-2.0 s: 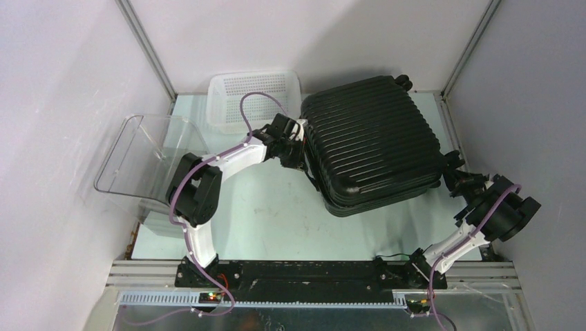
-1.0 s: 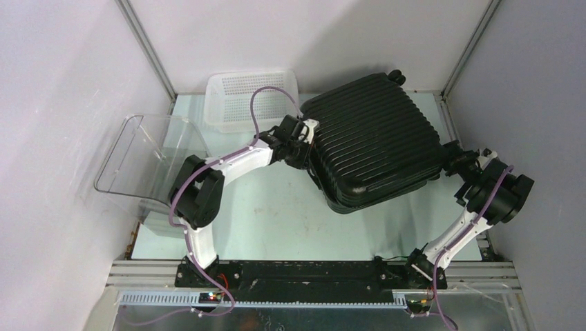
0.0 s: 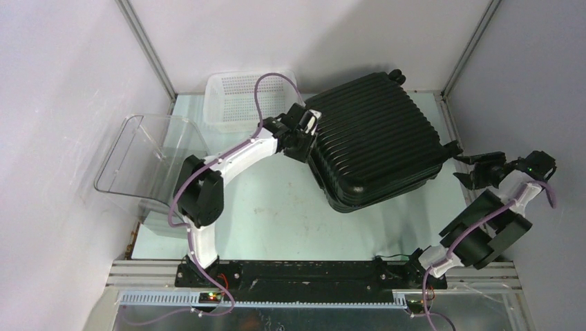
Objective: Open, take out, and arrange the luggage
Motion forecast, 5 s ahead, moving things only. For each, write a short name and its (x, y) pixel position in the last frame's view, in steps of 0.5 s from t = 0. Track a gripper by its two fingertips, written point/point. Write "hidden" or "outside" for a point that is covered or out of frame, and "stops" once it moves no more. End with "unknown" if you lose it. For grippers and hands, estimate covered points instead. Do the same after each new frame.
black ribbed suitcase: (374, 142) (374, 142) (374, 142) (374, 142) (374, 142) (374, 142) (374, 141) (376, 138) (380, 135) (387, 130) (391, 128)
left gripper: (311, 156)/(307, 163) (308, 156)/(304, 162) (305, 156)/(301, 161) (304, 152)/(299, 159) (278, 149)/(273, 156) (281, 157)/(276, 163) (284, 160)/(278, 165) (286, 161)/(281, 166) (288, 162)/(283, 166) (310, 149)/(305, 155) (334, 121)/(317, 132)
right gripper: (453, 157)/(453, 174) (440, 150)/(446, 165) (419, 150)/(428, 163) (365, 181)/(363, 190) (322, 210)/(318, 218) (327, 206)/(313, 212) (336, 197)/(312, 209) (345, 187)/(317, 202) (353, 175)/(325, 191) (370, 161)/(339, 177) (381, 155)/(352, 170)

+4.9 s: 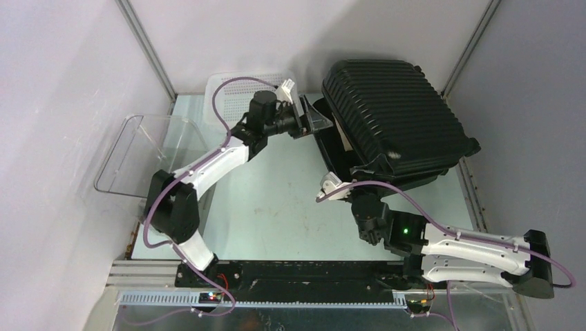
left gripper: (333, 123)/(316, 133) (343, 108)/(325, 125) (349, 96)/(333, 115) (354, 77)/(334, 98) (323, 107)/(310, 125) (316, 122)/(305, 135) (315, 126)/(305, 138) (315, 130)/(304, 142) (327, 129)/(317, 141) (337, 127)/(327, 137) (337, 134)/(326, 142)
right gripper: (381, 155)/(352, 170) (385, 153)/(354, 169) (389, 151)/(358, 169) (376, 146)/(352, 171) (353, 184)/(338, 195) (359, 177)/(336, 188) (357, 173)/(329, 187) (368, 161)/(338, 174) (390, 146)/(362, 156) (377, 154)/(363, 166) (375, 133)/(374, 171)

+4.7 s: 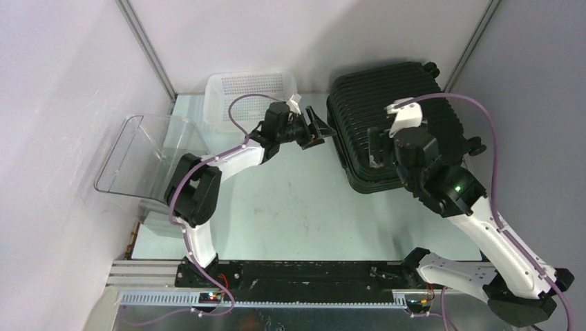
black ribbed suitcase: (396, 127) (397, 127) (398, 126) (393, 130) (381, 139) (376, 145) stops
left gripper: (336, 133)/(324, 142) (338, 136)/(329, 143) (340, 139)/(333, 144) (336, 149)/(331, 152) (325, 166)/(321, 170) (323, 172)/(318, 176) (325, 163)/(319, 168) (310, 127)/(300, 133) (308, 111)/(297, 118) (318, 115)/(306, 120) (323, 118)/(311, 123)
right gripper: (370, 129)/(372, 166) (380, 138)/(377, 174) (389, 146)/(382, 182) (396, 154)/(385, 190) (406, 157)/(388, 191) (428, 157)/(399, 184) (445, 161)/(410, 180) (448, 158)/(412, 174) (446, 166)/(425, 181) (439, 183)/(443, 199) (424, 194)/(427, 220)

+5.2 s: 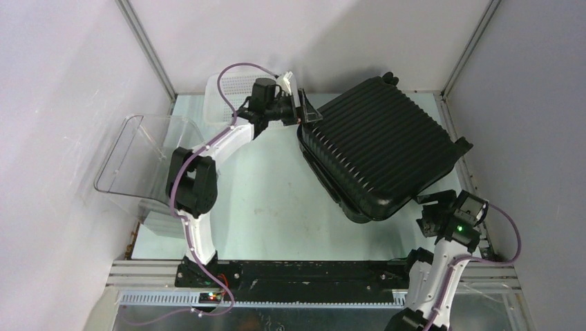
black ribbed suitcase: (378, 149) (376, 148) (371, 146) (370, 142) (370, 138) (370, 134) (371, 129) (371, 127) (372, 124) stops
left gripper: (322, 118)/(311, 123) (320, 110)/(307, 117) (314, 105)/(301, 114) (320, 107)/(305, 118) (327, 106)/(311, 121) (337, 91)/(321, 111) (348, 81)/(330, 101) (351, 75)/(336, 95) (358, 68)/(342, 89) (366, 58)/(349, 81) (366, 62)/(350, 85)
right gripper: (417, 198)/(417, 220) (411, 193)/(409, 210) (411, 184)/(405, 199) (409, 176)/(404, 193) (406, 169)/(403, 186) (404, 169)/(403, 187) (405, 179)/(415, 199) (427, 155)/(430, 184) (430, 150)/(428, 177) (418, 141)/(422, 168) (412, 125)/(418, 144)

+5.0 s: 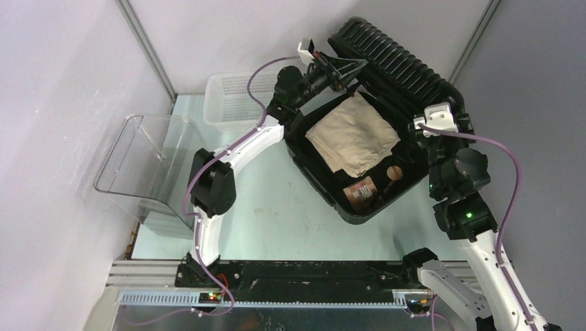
black ribbed suitcase: (375, 121) (376, 124) (378, 122) (381, 119) (384, 117) (389, 113) (402, 104) (417, 92) (425, 85) stops
folded beige cloth: (353, 135) (343, 139) (342, 141) (342, 141) (342, 140) (345, 138) (353, 130) (365, 120) (375, 115) stops
small pinkish-brown box: (361, 193) (361, 196) (361, 197) (361, 197) (361, 196) (363, 193) (369, 185) (381, 175) (391, 169) stops
makeup brush: (391, 180) (387, 178) (386, 178) (386, 178) (387, 178) (390, 176) (396, 170) (407, 162) (416, 155) stops
left gripper: (367, 61)/(351, 85) (352, 72)/(337, 94) (319, 121)/(304, 133) (303, 152)/(292, 160) (300, 160)/(290, 166) (292, 157)/(285, 162) (296, 146)/(291, 151) (309, 135)/(304, 140) (320, 129)/(315, 134) (328, 125)/(320, 132) (337, 121)/(324, 131)
right gripper: (411, 125)/(418, 144) (430, 112)/(431, 134) (444, 105)/(441, 128) (457, 102)/(452, 123) (464, 98)/(457, 118) (470, 94)/(463, 111) (489, 82)/(480, 98) (511, 60)/(501, 78) (520, 44)/(509, 63) (505, 41)/(495, 61) (500, 42)/(488, 66)

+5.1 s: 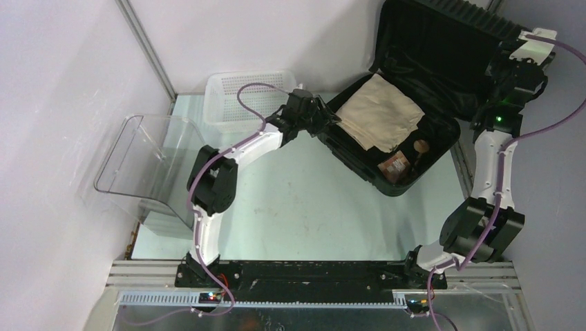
left gripper: (340, 120)/(325, 132) (337, 125)/(325, 133) (332, 122)/(321, 128) (329, 116)/(319, 121) (327, 121)/(318, 126) (321, 128)/(316, 132) (323, 131)/(316, 135) (314, 131)/(307, 137) (295, 132)/(290, 139) (282, 120)/(278, 126) (290, 113)/(285, 118)
right gripper: (502, 44)/(488, 69) (500, 37)/(483, 67) (508, 27)/(486, 62) (514, 26)/(488, 63) (528, 22)/(495, 58) (538, 24)/(501, 58) (546, 30)/(505, 64) (501, 62)/(466, 96) (418, 110)/(401, 145) (394, 127)/(380, 161) (386, 125)/(371, 154)

